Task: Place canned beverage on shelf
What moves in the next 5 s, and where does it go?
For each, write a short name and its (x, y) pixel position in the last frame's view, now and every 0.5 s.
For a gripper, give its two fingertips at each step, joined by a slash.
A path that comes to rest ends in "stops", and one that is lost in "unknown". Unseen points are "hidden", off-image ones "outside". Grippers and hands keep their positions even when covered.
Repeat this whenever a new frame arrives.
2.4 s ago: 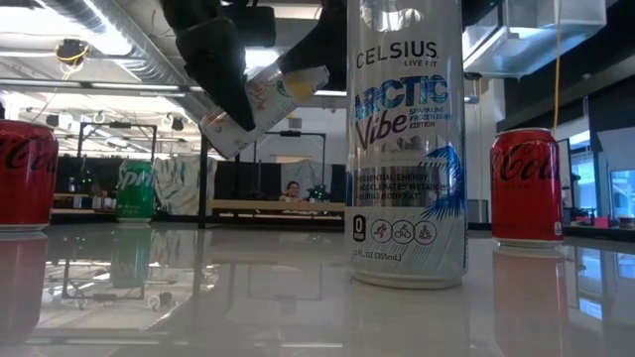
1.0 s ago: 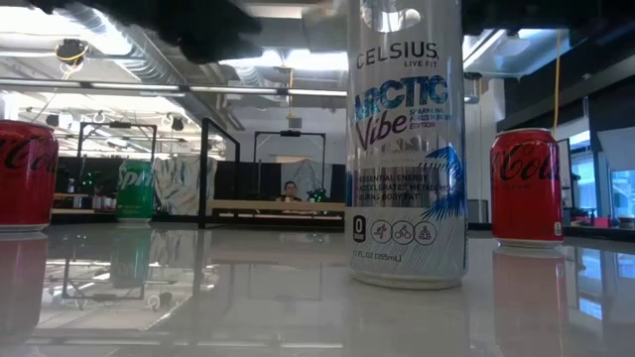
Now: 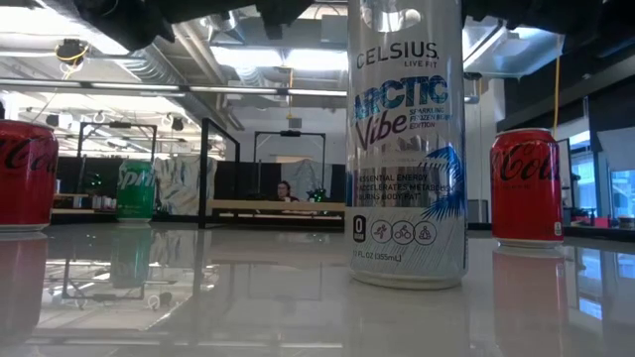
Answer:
white and orange Celsius can: hidden hidden (331, 25) (335, 81) (361, 101) hidden hidden hidden hidden hidden hidden
robot's left gripper: outside outside (336, 24)/(342, 2) (332, 57)/(341, 43) (361, 73)/(370, 61) (373, 86)/(377, 76) (396, 53)/(394, 40) (409, 42)/(409, 30) (413, 46)/(414, 34) (409, 85)/(416, 78) (414, 100)/(422, 91)
robot's right gripper: outside outside outside/(424, 19) (433, 24)/(432, 42) (438, 47)/(435, 64) (441, 62)/(439, 79) (427, 84)/(427, 88) (418, 106)/(418, 106) (421, 101)/(421, 101) (449, 89)/(449, 89) (448, 87)/(448, 87)

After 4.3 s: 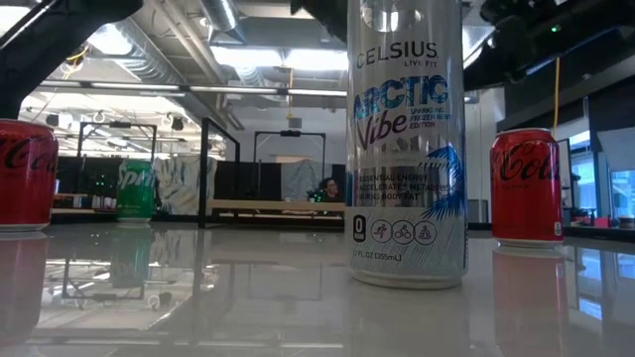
robot's left gripper: (406, 74)/(409, 66) (416, 91)/(423, 82) (412, 107)/(421, 99) (420, 119)/(428, 112) (419, 120)/(424, 117) (421, 118)/(427, 114) (424, 113)/(432, 109) (412, 70)/(422, 65) (392, 112)/(398, 105) (409, 134)/(412, 123) (400, 135)/(406, 128)

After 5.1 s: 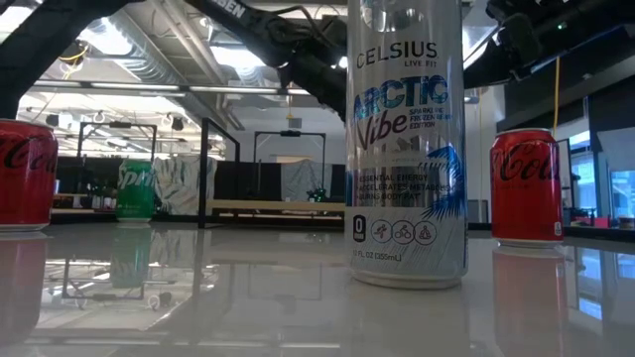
Celsius Arctic Vibe can: (406, 137) (406, 137) (406, 137) (406, 137) (406, 137) (406, 137) (406, 137) (409, 137) (415, 137) (414, 67) (375, 79)
robot's left gripper: (399, 135)/(405, 128) (395, 113)/(403, 106) (377, 89)/(383, 68) outside outside outside outside (398, 36)/outside (404, 40)/outside (391, 0)/outside (364, 45)/(381, 26)
robot's right gripper: (448, 87)/(448, 87) (448, 87)/(448, 87) (443, 68)/(443, 68) (460, 33)/(460, 34) (480, 24)/(480, 24) (470, 30)/(470, 31) (470, 30)/(470, 31) (467, 33)/(466, 34) (467, 33)/(466, 33) (467, 21)/(466, 21) (464, 19)/(463, 19)

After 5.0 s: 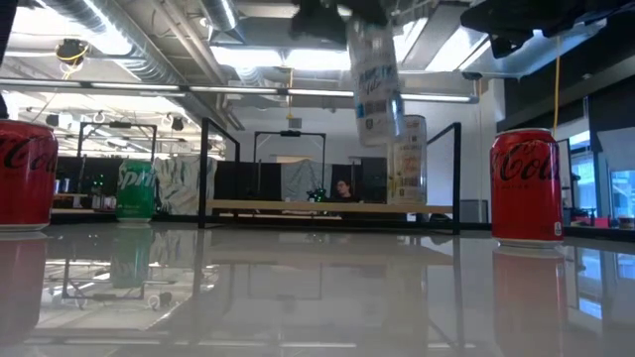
Celsius Arctic Vibe can: (375, 79) (361, 107) (343, 119) (355, 156) (359, 166) (361, 164) stops
robot's left gripper: (364, 45)/(381, 26) (353, 80)/(366, 68) (337, 92)/(348, 84) (353, 128)/(364, 123) (358, 139)/(368, 134) (359, 139)/(370, 133) (363, 137)/(375, 131) (365, 124)/(377, 118) (367, 89)/(377, 82) (324, 71)/(331, 57) (246, 31)/(248, 7)
robot's right gripper: (464, 19)/(463, 19) (451, 19)/(450, 19) (429, 48)/(429, 49) (421, 82)/(421, 82) (423, 91)/(423, 91) (422, 90)/(422, 90) (422, 90)/(422, 90) (422, 90)/(422, 90) (422, 90)/(422, 90) (418, 80)/(418, 80) (414, 53)/(414, 53)

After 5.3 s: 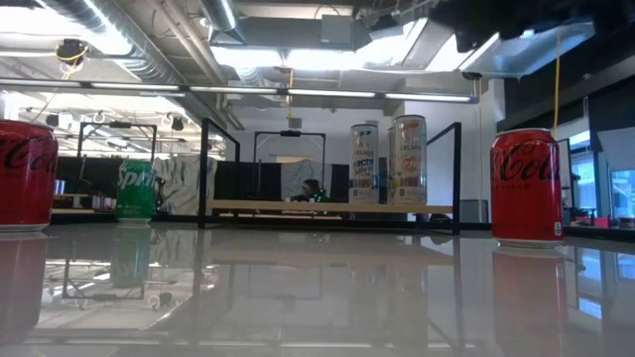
robot's right gripper: (434, 14)/(434, 15) outside outside outside outside outside outside outside outside outside outside

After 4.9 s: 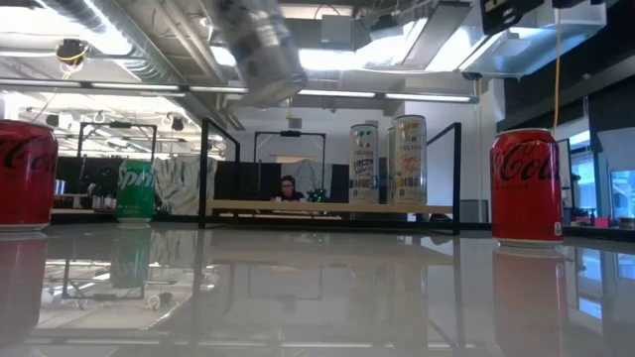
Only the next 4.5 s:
Celsius Arctic Vibe can: (253, 35) (292, 44) (312, 92) (324, 120) (333, 136) (341, 152) (350, 133) (353, 130) (353, 132) (355, 142)
robot's left gripper: outside (273, 26)/(282, 5) (301, 75)/(311, 63) (316, 114)/(326, 106) (329, 124)/(338, 116) (329, 132)/(338, 123) (334, 111)/(342, 100) (346, 87)/(351, 75) (356, 85)/(363, 76) (348, 117)/(358, 110)
robot's right gripper: outside (445, 7)/(445, 7) (411, 74)/(411, 74) (407, 102)/(407, 102) (408, 114)/(408, 113) (407, 112)/(407, 112) (389, 119)/(389, 119) (385, 127)/(385, 127) (391, 121)/(391, 121) (441, 76)/(441, 76)

